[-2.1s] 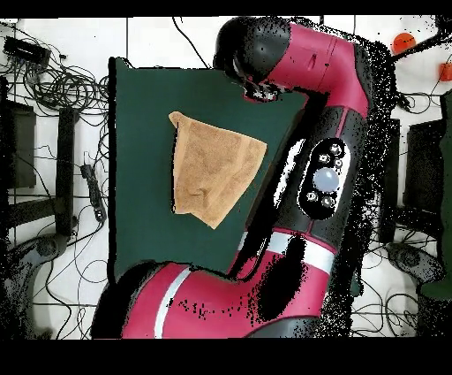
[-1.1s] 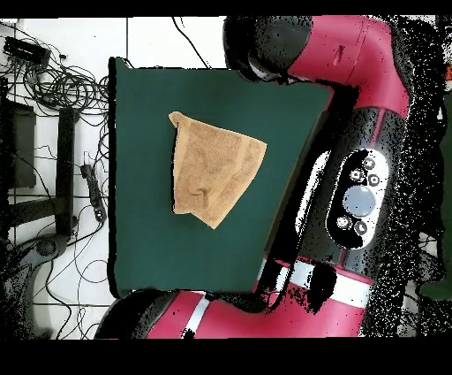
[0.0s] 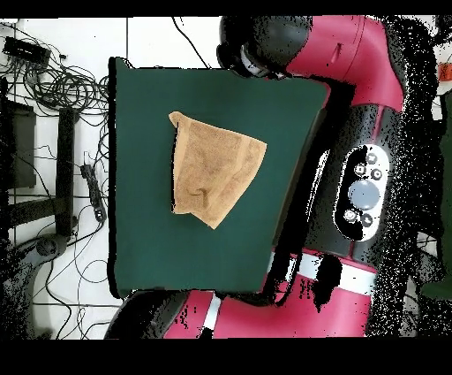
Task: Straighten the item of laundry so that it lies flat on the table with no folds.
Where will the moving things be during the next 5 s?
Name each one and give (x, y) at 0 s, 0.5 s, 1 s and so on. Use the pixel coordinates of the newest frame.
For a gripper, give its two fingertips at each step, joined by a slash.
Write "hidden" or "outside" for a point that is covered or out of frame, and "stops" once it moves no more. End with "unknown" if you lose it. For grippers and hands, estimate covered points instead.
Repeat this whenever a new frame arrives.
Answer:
gripper: (272, 46)/(282, 63) (283, 48)/(292, 65) (281, 47)/(292, 63) (280, 43)/(292, 60) (282, 44)/(294, 61) (282, 43)/(292, 62) (277, 52)/(281, 73) (271, 63)/(268, 84) (265, 74)/(257, 93) (268, 86)/(257, 103) (276, 85)/(264, 101)

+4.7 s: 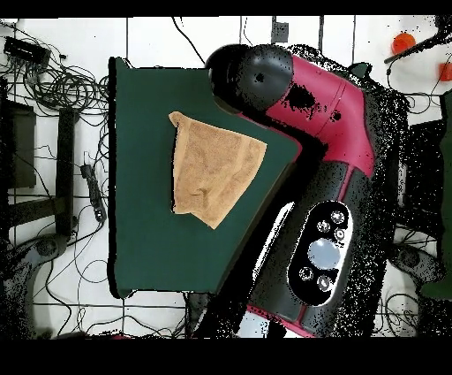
gripper: (271, 87)/(260, 103) (280, 85)/(266, 100) (279, 88)/(264, 101) (255, 85)/(239, 96) (244, 88)/(228, 100) (247, 98)/(231, 108) (249, 108)/(234, 118) (250, 119)/(234, 129) (253, 128)/(238, 137) (248, 132)/(233, 141) (246, 138)/(231, 146)

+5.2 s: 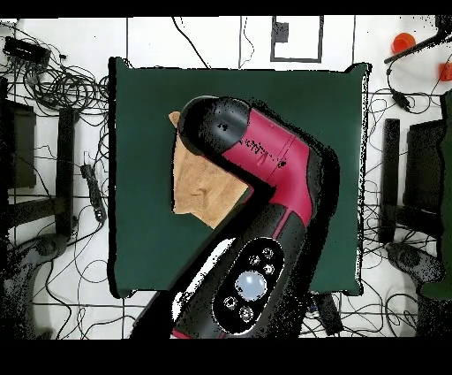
gripper: (245, 141)/(230, 150) (248, 150)/(232, 158) (252, 144)/(235, 151) (258, 136)/(241, 142) (256, 132)/(238, 139) (250, 129)/(232, 135) (247, 128)/(230, 134) (247, 128)/(230, 134) (249, 127)/(232, 133) (278, 136)/(261, 142) (300, 142)/(285, 152)

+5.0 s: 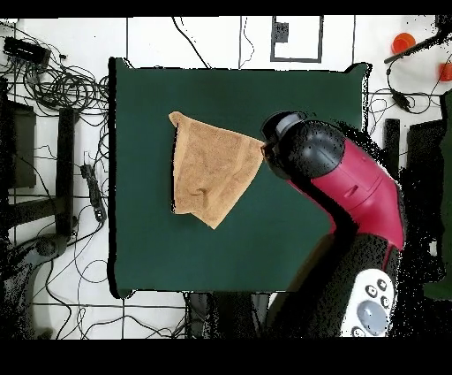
gripper: (300, 142)/(285, 152) (292, 139)/(278, 150) (280, 136)/(268, 148) (276, 138)/(265, 151) (278, 139)/(267, 152) (281, 135)/(272, 150) (282, 133)/(278, 149) (280, 126)/(281, 143) (288, 112)/(294, 129) (294, 103)/(304, 118) (291, 104)/(303, 116)

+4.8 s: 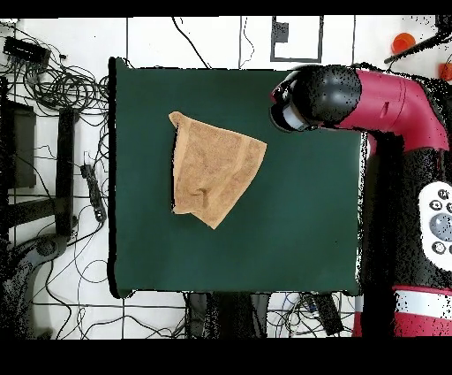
gripper: (292, 102)/(303, 115) (291, 105)/(303, 116) (284, 105)/(297, 114) (280, 107)/(295, 113) (282, 111)/(298, 115) (284, 114)/(300, 115) (286, 113)/(302, 113) (287, 112)/(303, 112) (291, 107)/(308, 107) (290, 103)/(307, 102) (284, 102)/(301, 101)

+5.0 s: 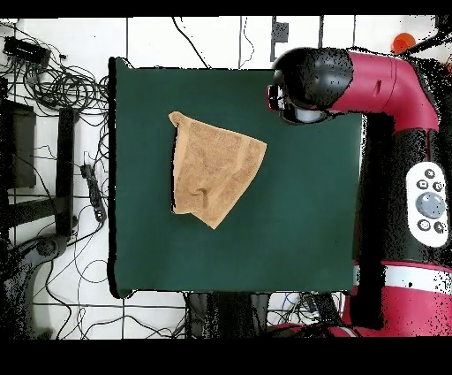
gripper: (284, 102)/(301, 101) (280, 102)/(297, 100) (280, 101)/(297, 100) (280, 101)/(297, 100) (280, 101)/(297, 100) (276, 101)/(293, 100) (264, 102)/(281, 100) (256, 101)/(273, 99) (254, 101)/(270, 99) (252, 101)/(269, 99) (250, 100)/(267, 98)

